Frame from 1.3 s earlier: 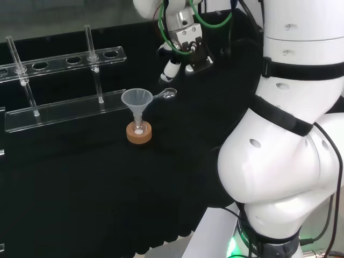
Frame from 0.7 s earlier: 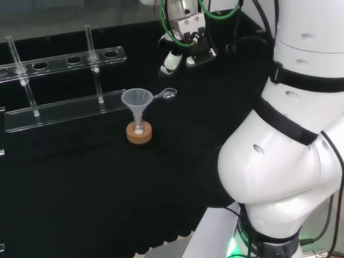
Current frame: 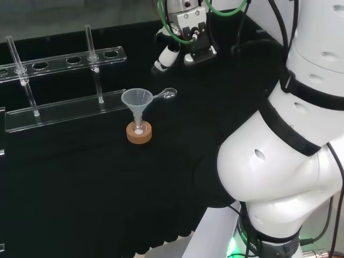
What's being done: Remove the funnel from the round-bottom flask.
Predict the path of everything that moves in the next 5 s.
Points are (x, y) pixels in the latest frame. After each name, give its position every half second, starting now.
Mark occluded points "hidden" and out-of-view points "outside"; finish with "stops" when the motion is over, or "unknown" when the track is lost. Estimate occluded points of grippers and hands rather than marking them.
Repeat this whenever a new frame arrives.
robot's hand: (158, 55) (144, 62) (132, 74) (128, 83) (126, 89) (125, 93) (127, 96) (128, 99) (134, 103) (137, 104) (137, 96)

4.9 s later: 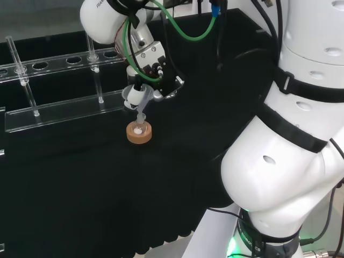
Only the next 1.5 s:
translucent plastic funnel: (138, 99) (137, 90) (134, 79) (133, 73)
robot's hand: (137, 98) (133, 89) (130, 81) unknown

